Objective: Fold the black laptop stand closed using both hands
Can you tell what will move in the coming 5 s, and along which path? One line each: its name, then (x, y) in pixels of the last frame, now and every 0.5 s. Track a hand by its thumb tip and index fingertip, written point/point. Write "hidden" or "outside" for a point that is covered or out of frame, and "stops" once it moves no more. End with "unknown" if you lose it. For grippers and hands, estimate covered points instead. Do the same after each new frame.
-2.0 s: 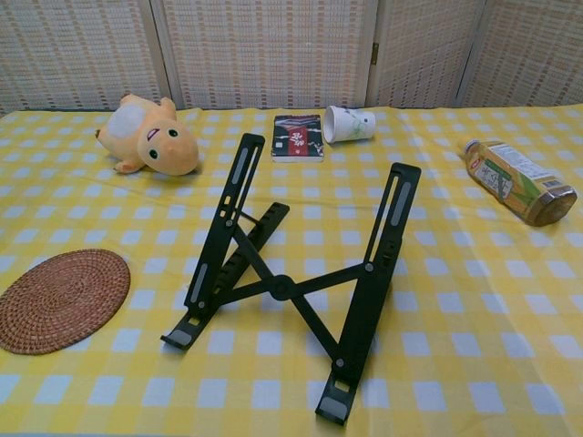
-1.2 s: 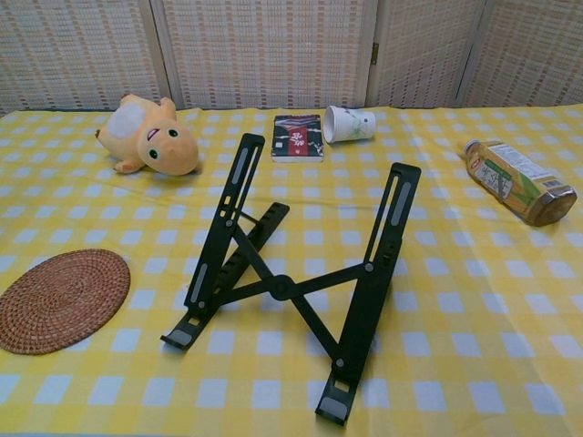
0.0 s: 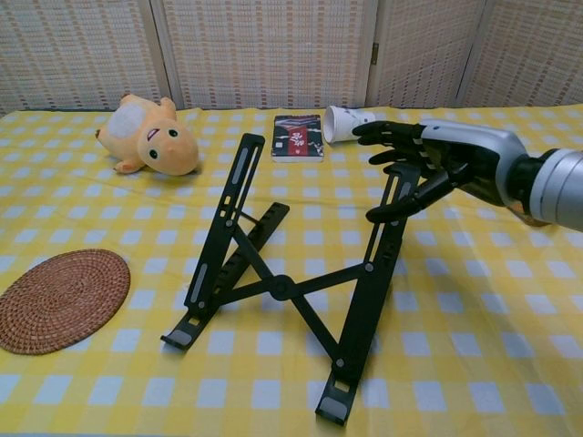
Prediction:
black laptop stand: (291, 277) (281, 280) (264, 293) (264, 293) (264, 293) (264, 293) (262, 290) (259, 280) (263, 284) stops
left robot hand: outside outside outside (38, 209)/(91, 131) (133, 227)/(186, 163) (178, 233)/(217, 169) (185, 237)/(219, 182) (161, 249)/(200, 193) (148, 259)/(200, 197) (145, 254)/(195, 191) (159, 235)/(188, 182)
right robot hand: (367, 216)/(353, 131) (302, 191)/(301, 116) (287, 179)/(277, 101) (352, 171)/(324, 75) (423, 212)/(382, 97) (372, 264)/(352, 164) (344, 250)/(329, 156) (335, 220)/(320, 131) (342, 201)/(318, 107) (399, 204)/(365, 106) (412, 217)/(377, 133)

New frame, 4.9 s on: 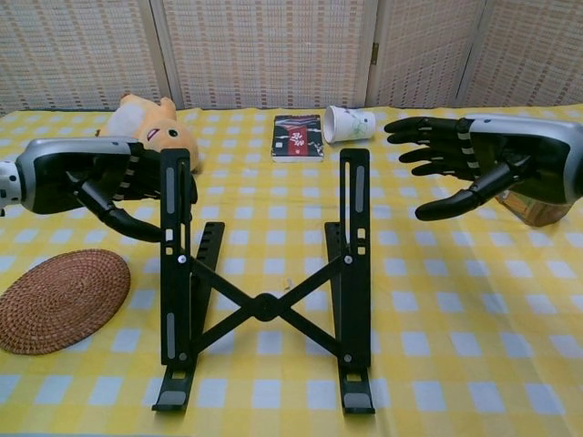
black laptop stand: (265, 287) (262, 290) (252, 299) (252, 304) (252, 309) (251, 316) (250, 319) (225, 298) (245, 323) (251, 330) (251, 330)
left robot hand: (165, 236)/(193, 185) (131, 236)/(167, 177) (86, 259)/(133, 196) (55, 317)/(118, 232) (49, 336)/(114, 248) (48, 340)/(113, 251) (52, 333)/(121, 257) (56, 333)/(129, 257) (78, 354)/(141, 277) (98, 379)/(151, 300) (128, 373)/(163, 320)
right robot hand: (416, 213)/(384, 128) (404, 244)/(347, 149) (428, 317)/(304, 161) (445, 330)/(318, 172) (449, 353)/(322, 214) (453, 341)/(328, 254) (454, 346)/(330, 270) (464, 335)/(316, 223) (463, 368)/(319, 232) (485, 318)/(334, 179) (490, 300)/(344, 168)

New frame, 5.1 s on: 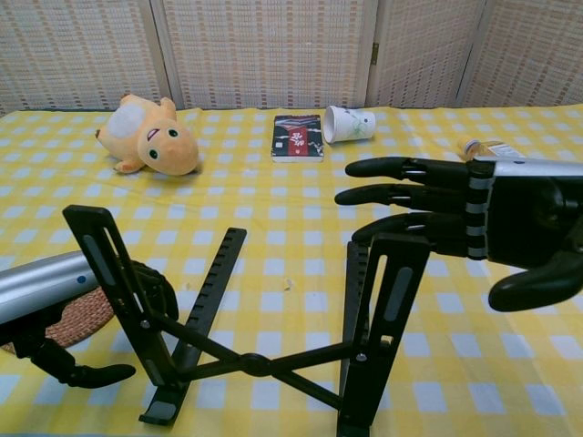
black laptop stand: (251, 330) (251, 331) (250, 341) (251, 341) (251, 341) (261, 320) (271, 330) stops
left robot hand: (135, 370)/(166, 323) (143, 367)/(171, 330) (148, 368)/(174, 334) (150, 366)/(180, 332) (127, 348)/(175, 294) (100, 313)/(154, 254) (99, 247)/(147, 195) (145, 251)/(204, 181) (187, 257)/(243, 183) (199, 267)/(252, 194) (200, 273)/(253, 199)
right robot hand: (490, 299)/(345, 169) (490, 304)/(350, 177) (490, 309)/(352, 181) (483, 342)/(354, 195) (437, 395)/(319, 233) (366, 323)/(302, 191) (394, 205)/(371, 107) (445, 247)/(381, 105) (448, 300)/(375, 164) (412, 330)/(336, 208) (380, 320)/(352, 278)

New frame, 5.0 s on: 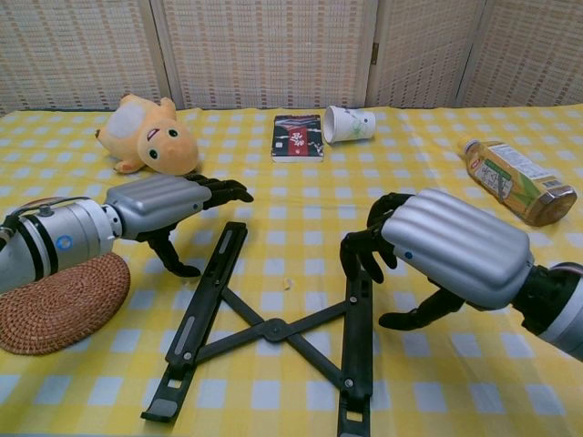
left robot hand: (200, 273)/(253, 199) (200, 277)/(252, 204) (200, 280)/(251, 206) (200, 280)/(251, 205) (202, 283)/(254, 208) (213, 288)/(264, 213) (227, 294)/(277, 216) (217, 276)/(263, 194) (184, 247)/(226, 162) (162, 242)/(201, 157) (153, 243)/(191, 159)
right robot hand: (380, 320)/(352, 278) (373, 349)/(343, 307) (374, 351)/(343, 310) (383, 350)/(353, 311) (369, 345)/(337, 307) (352, 338)/(320, 302) (336, 332)/(304, 295) (340, 343)/(270, 286) (344, 357)/(221, 289) (344, 355)/(214, 324) (344, 358)/(214, 339)

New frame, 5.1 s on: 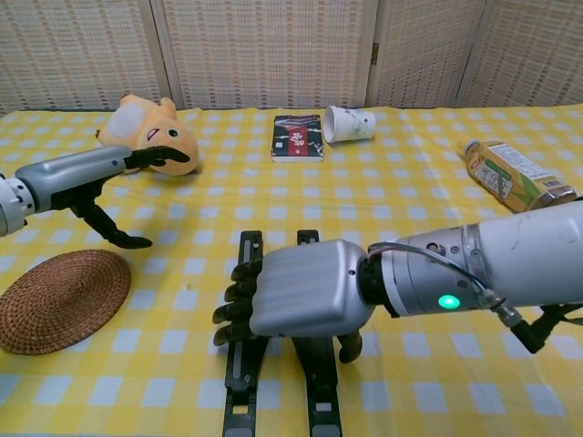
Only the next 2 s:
black laptop stand: (281, 332) (288, 331) (295, 321) (301, 323) (302, 324)
left robot hand: (151, 243)/(189, 159) (149, 245)/(187, 161) (151, 243)/(189, 158) (143, 231)/(179, 144) (68, 183)/(94, 91)
right robot hand: (343, 359)/(215, 341) (337, 355)/(226, 341) (331, 344)/(260, 328) (338, 329)/(225, 291) (440, 247)/(347, 154)

